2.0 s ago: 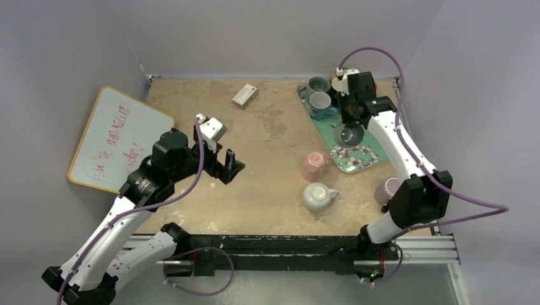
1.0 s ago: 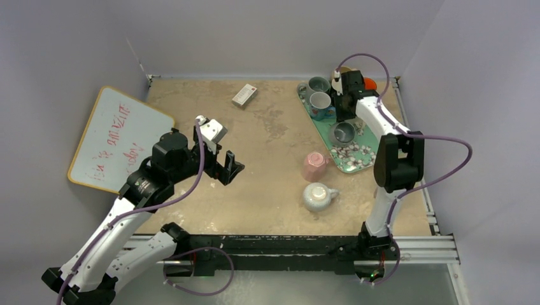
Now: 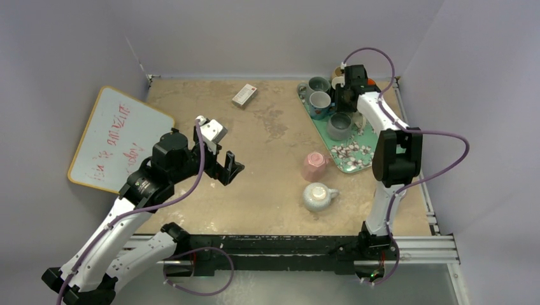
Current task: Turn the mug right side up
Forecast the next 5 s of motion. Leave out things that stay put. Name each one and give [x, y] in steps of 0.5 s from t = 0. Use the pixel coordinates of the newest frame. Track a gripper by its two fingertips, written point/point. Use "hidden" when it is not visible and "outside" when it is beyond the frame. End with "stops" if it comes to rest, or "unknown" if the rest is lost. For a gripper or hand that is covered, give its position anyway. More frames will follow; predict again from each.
pink faceted mug: [315, 166] [315, 166] [315, 166] [315, 166] [313, 165] [309, 164] [304, 162] [298, 156] [292, 153] [282, 151] [273, 153]
robot's left gripper: [223, 147]/[244, 165] [222, 146]/[244, 164] [222, 148]/[243, 164] [221, 148]/[243, 164] [221, 148]/[243, 165] [222, 148]/[243, 165] [221, 148]/[243, 164] [209, 147]/[234, 159] [210, 150]/[236, 153] [222, 151]/[242, 145] [238, 148]/[254, 143]
robot's right gripper: [338, 110]/[345, 110] [340, 103]/[349, 103] [328, 135]/[338, 140] [331, 142]/[336, 151] [323, 153]/[328, 162] [319, 155]/[322, 159] [312, 152]/[314, 154] [299, 142]/[301, 143] [286, 140]/[288, 141] [272, 151]/[273, 150] [262, 156]/[262, 155]

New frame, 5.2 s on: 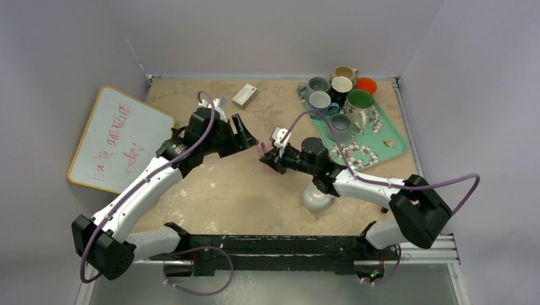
robot's left gripper: [242, 147]/[257, 141] [253, 150]/[264, 145] [262, 151]/[265, 150] [265, 149]/[268, 149] [267, 149]/[270, 150] [263, 154]/[266, 155] [262, 154]/[267, 157] [258, 158]/[272, 162] [222, 138]/[238, 135] [201, 136]/[225, 141] [198, 138]/[222, 143]
robot's right gripper: [259, 158]/[260, 157] [254, 162]/[255, 160] [257, 161]/[258, 160] [261, 165]/[268, 153] [269, 149]/[291, 136] [274, 152]/[292, 152] [278, 150]/[294, 152] [275, 159]/[288, 163] [267, 161]/[279, 162] [264, 167]/[274, 163] [270, 163]/[272, 162]

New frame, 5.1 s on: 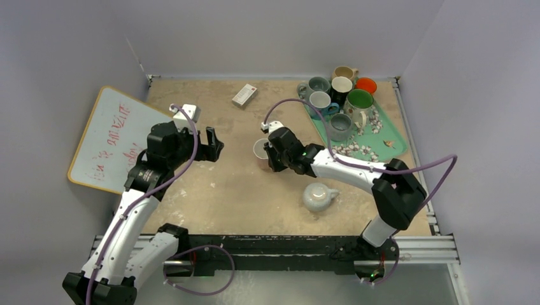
pink faceted mug: [264, 154] [309, 112] [368, 101] [383, 112] stops
robot's right gripper: [271, 163]/[273, 161] [310, 125]/[313, 125] [368, 112]/[371, 113] [382, 122]/[384, 123] [376, 123]/[378, 124] [375, 117]/[384, 121] [368, 135]/[375, 144] [349, 157]/[355, 166] [337, 175]/[343, 184] [335, 181]/[343, 191] [330, 188]/[337, 198]

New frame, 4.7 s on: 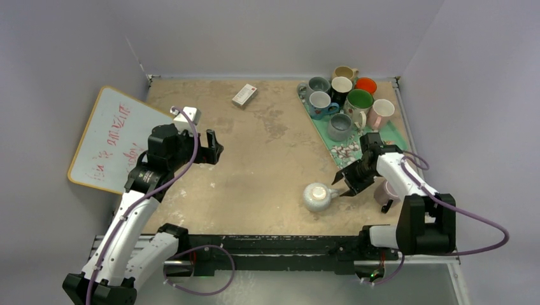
round white mug: [318, 197] [318, 197] [318, 197] [318, 199] [313, 185] [308, 167] [321, 151] [336, 158] [313, 154] [299, 153] [284, 155]
robot's left gripper: [198, 142]/[222, 147] [198, 142]/[222, 147] [198, 142]/[222, 147] [197, 142]/[222, 147] [197, 142]/[222, 147] [197, 142]/[222, 147] [198, 142]/[222, 147] [198, 142]/[222, 147] [203, 144]/[226, 148] [229, 144]/[244, 147] [229, 146]/[244, 144]
robot's right gripper: [334, 184]/[341, 195] [329, 189]/[335, 199] [328, 190]/[333, 198] [326, 191]/[328, 194] [322, 177]/[324, 180] [314, 149]/[316, 150] [327, 139]/[330, 140] [343, 147]/[346, 147] [319, 142]/[322, 141] [300, 136]/[303, 134] [284, 144]/[286, 142]

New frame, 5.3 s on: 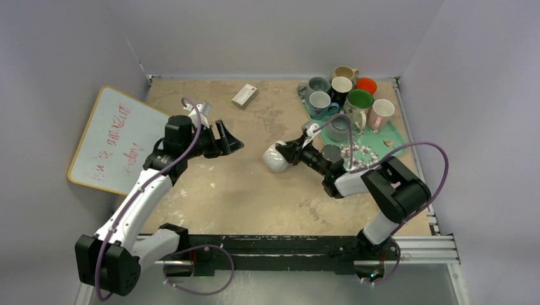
round white mug: [277, 158] [284, 165] [283, 161] [280, 159] [276, 157] [279, 164] [285, 173] [282, 172] [271, 164] [269, 166] [267, 165]
robot's left gripper: [228, 147]/[242, 144] [228, 149]/[242, 146] [240, 152]/[249, 148] [253, 156]/[257, 147] [262, 158]/[265, 149] [262, 155]/[263, 155] [258, 147]/[259, 147] [252, 152]/[258, 149] [254, 158]/[260, 155] [260, 151]/[263, 150] [264, 158]/[267, 157]
robot's right gripper: [276, 145]/[278, 143] [283, 153]/[285, 151] [285, 155]/[287, 153] [283, 150]/[286, 147] [275, 147]/[277, 144] [277, 151]/[279, 148] [285, 175]/[287, 172] [278, 159]/[280, 157] [270, 152]/[272, 149] stops

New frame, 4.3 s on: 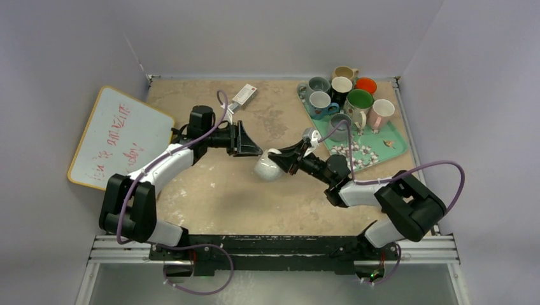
round white mug: [269, 166] [268, 166] [266, 165] [261, 162] [258, 164] [258, 164] [260, 166] [262, 169] [273, 160] [312, 139] [351, 119]
robot's left gripper: [259, 153]/[262, 151] [261, 156]/[264, 154] [269, 160]/[269, 159] [266, 155]/[268, 156] [262, 160]/[264, 161] [258, 160]/[266, 162] [236, 137]/[251, 136] [229, 151]/[245, 152] [222, 155]/[240, 158] stops
robot's right gripper: [268, 154]/[270, 151] [268, 155]/[269, 152] [268, 154]/[270, 151] [272, 155]/[273, 152] [270, 162]/[272, 159] [272, 167]/[274, 164] [273, 172]/[276, 168] [274, 176]/[278, 168] [274, 175]/[275, 173] [291, 147]/[293, 146] [351, 137]/[354, 137]

